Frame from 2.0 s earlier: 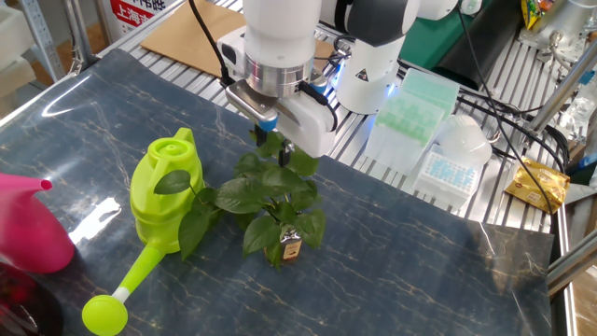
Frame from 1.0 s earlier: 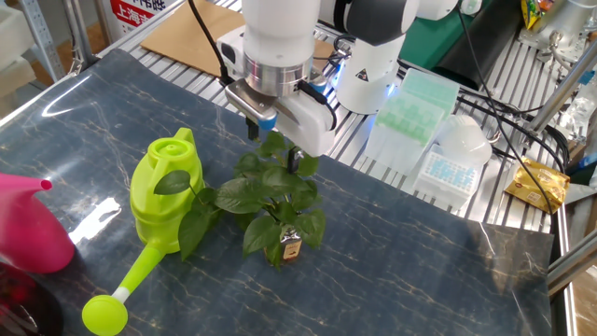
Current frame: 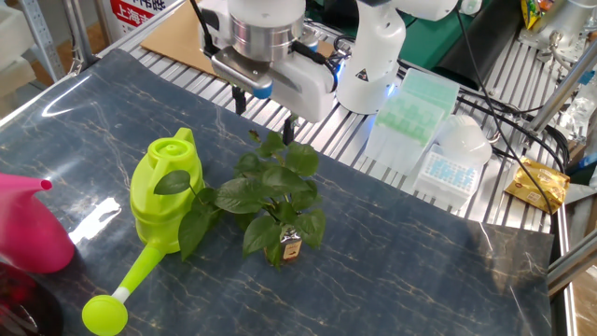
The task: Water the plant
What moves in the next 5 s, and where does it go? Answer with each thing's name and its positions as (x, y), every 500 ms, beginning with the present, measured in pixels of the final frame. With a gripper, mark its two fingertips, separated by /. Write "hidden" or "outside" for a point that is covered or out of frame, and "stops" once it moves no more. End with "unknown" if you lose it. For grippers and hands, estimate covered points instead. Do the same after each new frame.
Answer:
gripper: (241, 114)/(282, 140) (223, 113)/(266, 139) (203, 116)/(247, 141) (183, 121)/(227, 144) (180, 126)/(224, 150) (179, 131)/(223, 154) (180, 131)/(223, 155) (185, 126)/(222, 156) (180, 128)/(220, 156) (160, 130)/(202, 156) (140, 137)/(184, 159)

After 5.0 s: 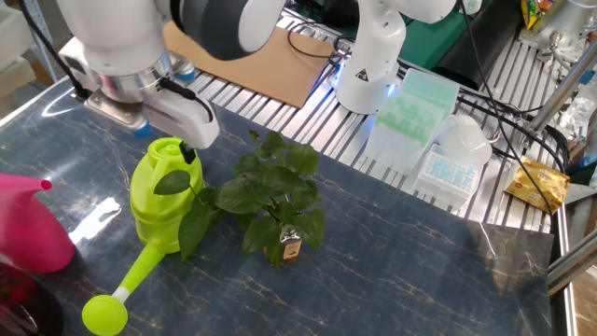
gripper: (141, 137)/(184, 159) (132, 141)/(177, 159) (133, 142)/(178, 160) (135, 151)/(179, 168) (138, 164)/(181, 181) (139, 171)/(182, 188) (136, 172)/(179, 187) (137, 165)/(180, 180) (139, 167)/(181, 182) (140, 176)/(183, 191) (140, 177)/(184, 190)

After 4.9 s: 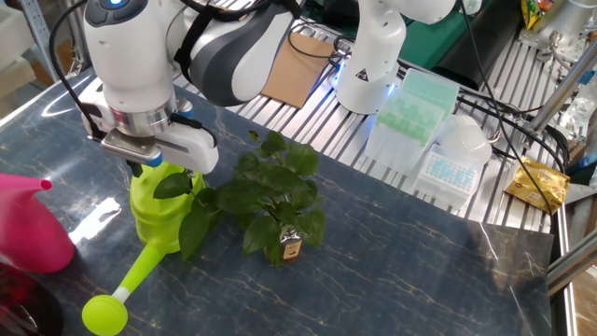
green watering can: (159, 211) (159, 211) (159, 211) (159, 211) (157, 211) (156, 205) (155, 200) (152, 189) (157, 172) (169, 155) (179, 145)
gripper: (140, 177)/(183, 191) (138, 176)/(182, 190) (137, 176)/(181, 189) (137, 176)/(181, 189) (137, 176)/(181, 189) (137, 176)/(181, 189) (154, 176)/(163, 179) (150, 156)/(159, 159) (153, 137)/(161, 141) (165, 122)/(174, 126) (177, 112)/(186, 117)

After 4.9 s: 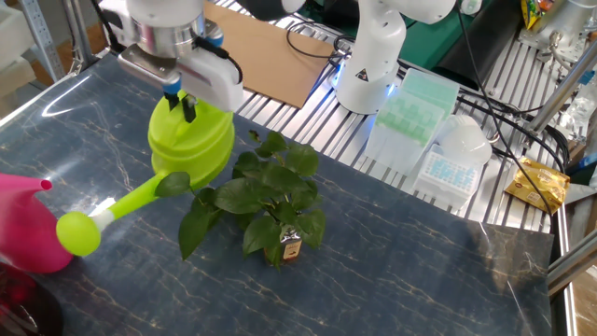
green watering can: (175, 148) (194, 130) (205, 118) (207, 116) (204, 118) (201, 120) (201, 120) (207, 114) (220, 100) (233, 86) (245, 79)
gripper: (176, 113)/(185, 117) (197, 92)/(205, 97) (207, 81)/(215, 86) (208, 77)/(215, 83) (207, 78)/(214, 85) (206, 80)/(213, 86) (206, 80)/(213, 86) (209, 75)/(216, 81) (215, 58)/(222, 64) (234, 44)/(240, 51) (252, 32)/(258, 39)

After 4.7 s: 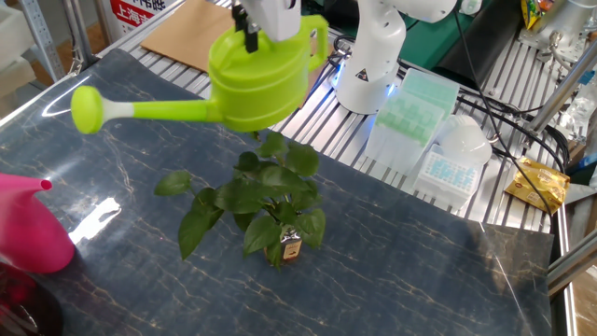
green watering can: (238, 80) (250, 78) (262, 76) (263, 75) (262, 75) (266, 75) (275, 73) (301, 70) (334, 86) (357, 99) (382, 108)
gripper: (242, 39)/(248, 46) (256, 31)/(261, 39) (264, 33)/(269, 40) (266, 32)/(271, 39) (266, 32)/(271, 39) (265, 32)/(271, 39) (274, 30)/(279, 37) (299, 25)/(305, 33) (333, 40)/(338, 48) (358, 57)/(363, 65) (390, 68)/(395, 76)

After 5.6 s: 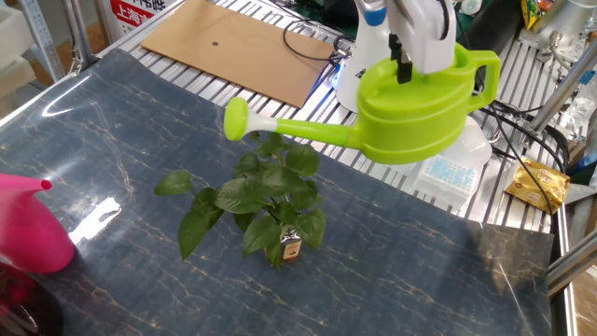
green watering can: (392, 111) (391, 110) (392, 109) (405, 111) (427, 115) (442, 118) (457, 121) (463, 128) (466, 128) (465, 124) (461, 116)
gripper: (395, 70)/(399, 78) (394, 69)/(398, 77) (394, 69)/(400, 76) (399, 69)/(404, 76) (428, 74)/(433, 82) (439, 79)/(444, 86) (453, 84)/(457, 91) (456, 93)/(461, 101) (458, 94)/(462, 102) (455, 93)/(460, 101) (446, 84)/(451, 91)

